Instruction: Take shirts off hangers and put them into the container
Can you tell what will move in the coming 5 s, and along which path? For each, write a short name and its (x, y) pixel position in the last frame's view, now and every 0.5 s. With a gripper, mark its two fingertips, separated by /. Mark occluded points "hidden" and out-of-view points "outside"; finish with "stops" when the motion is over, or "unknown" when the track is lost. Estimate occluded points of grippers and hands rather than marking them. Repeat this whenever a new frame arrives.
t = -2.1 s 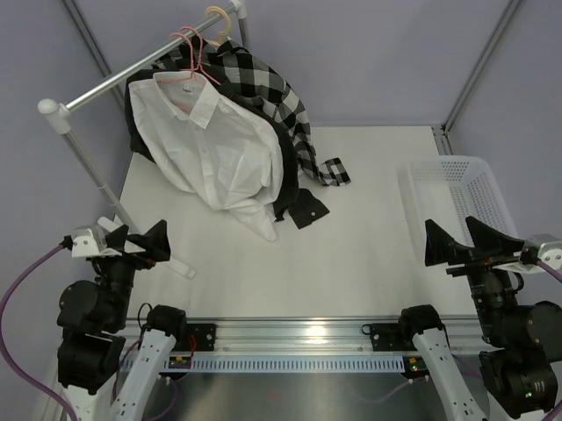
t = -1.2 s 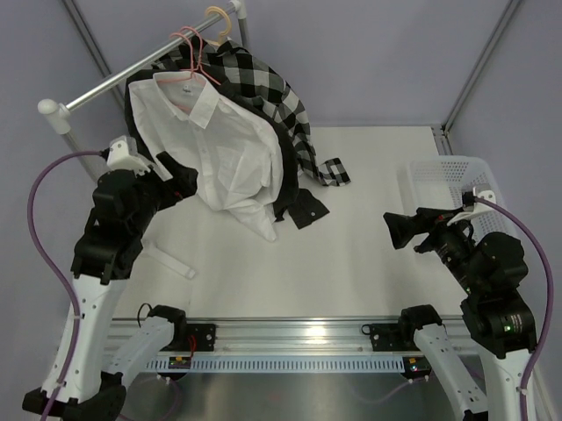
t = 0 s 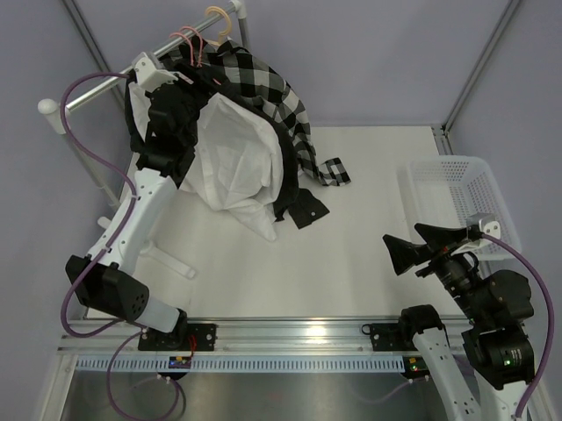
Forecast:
white shirt: (211, 149) (213, 148) (213, 148) (210, 149) (211, 150) (216, 166) (225, 190) (238, 207) (248, 218) (249, 219) (252, 214)
pink wire hanger: (198, 91) (200, 89) (200, 89) (192, 91) (185, 94) (188, 119) (202, 158) (219, 177) (230, 185) (231, 186) (242, 180)
robot's left gripper: (187, 83)/(205, 68) (192, 78)/(204, 68) (197, 74)/(200, 71) (186, 74)/(189, 72) (178, 73)/(179, 73) (178, 98)/(179, 98) (201, 143)/(202, 142) (218, 159)/(218, 159) (239, 170)/(239, 170) (237, 170)/(238, 170) (232, 171)/(238, 170)
robot's right gripper: (386, 234)/(415, 223) (386, 236)/(415, 225) (386, 236)/(415, 225) (387, 238)/(416, 227) (387, 239)/(417, 228) (387, 239)/(417, 228) (384, 239)/(412, 227) (365, 208)/(389, 193) (274, 209)/(296, 188) (247, 213)/(263, 198) (255, 205)/(255, 205)

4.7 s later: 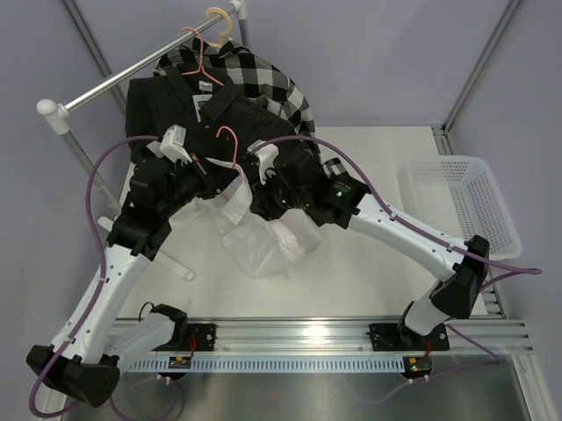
white shirt: (249, 219) (255, 209) (284, 198) (319, 186) (311, 228) (305, 246) (304, 244) stops
pink wire hanger: (231, 187) (252, 174) (272, 157) (292, 138) (271, 201) (257, 220) (255, 212) (256, 208) (257, 204) stops
robot's left gripper: (237, 171)/(237, 171) (216, 170)/(240, 170) (186, 167)/(216, 173) (184, 168)/(215, 172) (186, 169)/(217, 178) (217, 172)/(241, 181) (213, 170)/(238, 172) (217, 171)/(241, 171) (246, 170)/(260, 171) (245, 167)/(252, 167) (251, 162)/(251, 162)
robot's right gripper: (252, 209)/(256, 205) (269, 199)/(269, 199) (346, 134)/(346, 134) (388, 113)/(388, 113) (300, 214)/(300, 214) (278, 230)/(278, 230) (276, 215)/(276, 215) (274, 212)/(274, 212) (272, 210)/(272, 210) (272, 209)/(272, 209) (272, 208)/(278, 201)

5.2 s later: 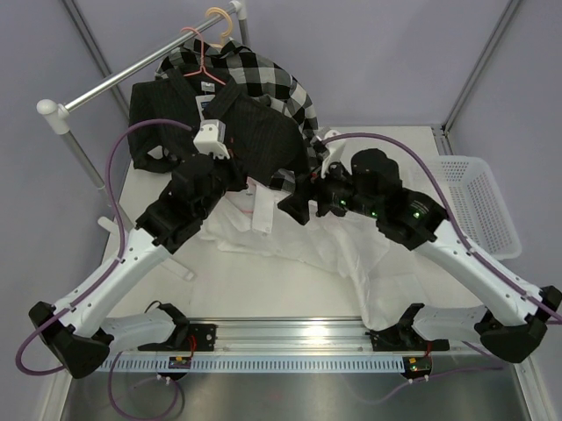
pink wire hanger: (257, 201) (250, 198) (243, 196) (241, 194) (241, 193) (243, 191) (245, 192) (240, 196) (234, 196) (230, 196) (227, 198)
robot's left gripper: (248, 161)/(249, 161) (243, 165)/(243, 165) (230, 163)/(231, 163) (224, 162)/(224, 162) (223, 162)/(224, 162) (226, 159)/(226, 159) (236, 165)/(236, 165) (225, 169)/(226, 169) (217, 167)/(217, 167) (208, 166)/(209, 166) (202, 167)/(203, 167)
robot's right gripper: (279, 203)/(300, 185) (283, 199)/(307, 188) (260, 205)/(282, 198) (239, 211)/(261, 207) (250, 203)/(250, 203) (321, 189)/(321, 189) (337, 195)/(337, 195) (323, 207)/(323, 207) (315, 214)/(315, 214) (305, 221)/(305, 221) (303, 221)/(303, 221)

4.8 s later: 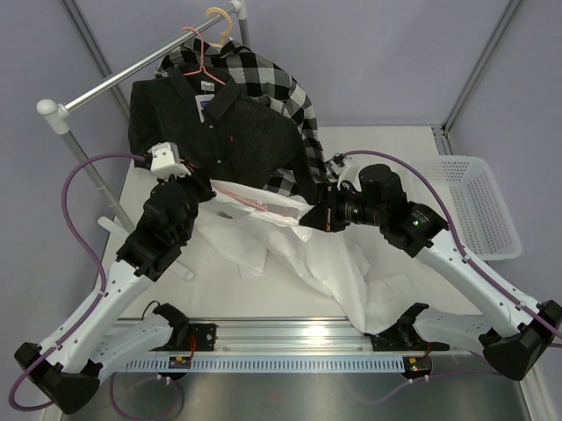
pink wire hanger: (227, 196) (229, 200) (230, 201) (231, 193) (235, 186) (241, 189) (245, 196) (249, 202) (248, 202) (250, 203) (272, 202)
robot's left gripper: (203, 167)/(204, 167) (207, 171)/(207, 171) (206, 177)/(207, 177) (208, 158)/(209, 158) (212, 162)/(212, 162) (226, 163)/(227, 163) (242, 172)/(242, 172) (238, 171)/(238, 171) (234, 169)/(234, 169) (214, 174)/(243, 169) (190, 172)/(222, 170)
robot's right gripper: (302, 221)/(302, 221) (309, 227)/(309, 227) (307, 235)/(307, 235) (311, 216)/(311, 216) (313, 238)/(313, 238) (325, 233)/(346, 226) (325, 209)/(347, 193) (289, 224)/(302, 210) (292, 223)/(292, 223) (300, 229)/(300, 229) (323, 235)/(323, 235)

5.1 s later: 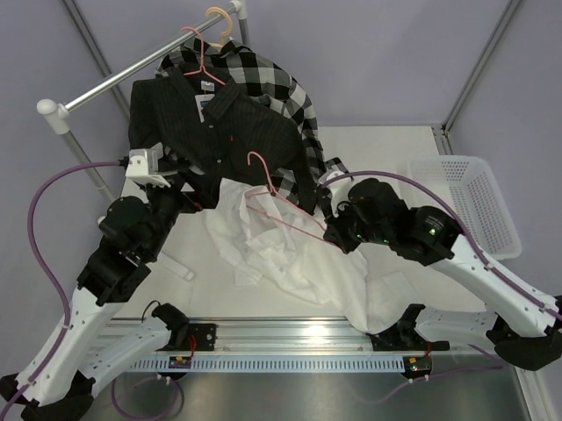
white shirt: (299, 252) (298, 250) (298, 250) (298, 250) (298, 250) (298, 250) (298, 250) (298, 251) (298, 252) (314, 212) (417, 135)
pink wire hanger: (275, 202) (303, 169) (248, 128) (205, 104) (184, 98) (180, 104) (177, 109) (171, 112) stops
robot's left gripper: (188, 173)/(220, 172) (193, 194)/(226, 193) (190, 210)/(223, 208) (187, 217)/(219, 214) stops
robot's right gripper: (326, 235)/(326, 235) (357, 217)/(357, 217) (309, 174)/(309, 174) (244, 140)/(244, 140) (226, 135)/(226, 135) (225, 159)/(239, 142) (276, 194)/(300, 173) (270, 239)/(292, 225) (282, 238)/(284, 238) (306, 184)/(306, 184) (489, 77)/(489, 77)

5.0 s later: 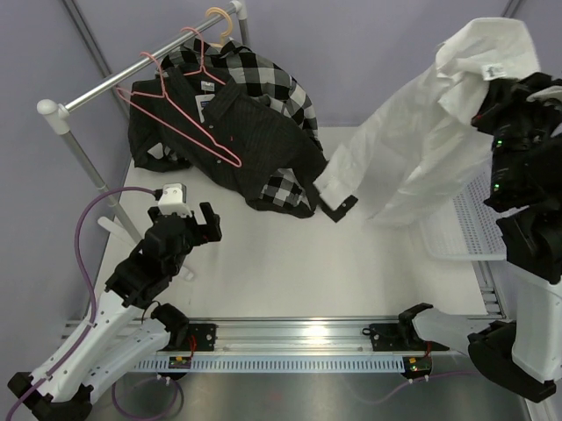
white shirt: (426, 130) (448, 142) (469, 153) (487, 128) (496, 149) (490, 147) (463, 181) (455, 193) stops
robot's right gripper: (501, 73)/(501, 73) outside (560, 43)/(560, 43) outside outside outside (493, 144)/(493, 144) (451, 204)/(451, 204) (441, 215)/(447, 227) (470, 150)/(489, 175) (467, 136)/(490, 156)

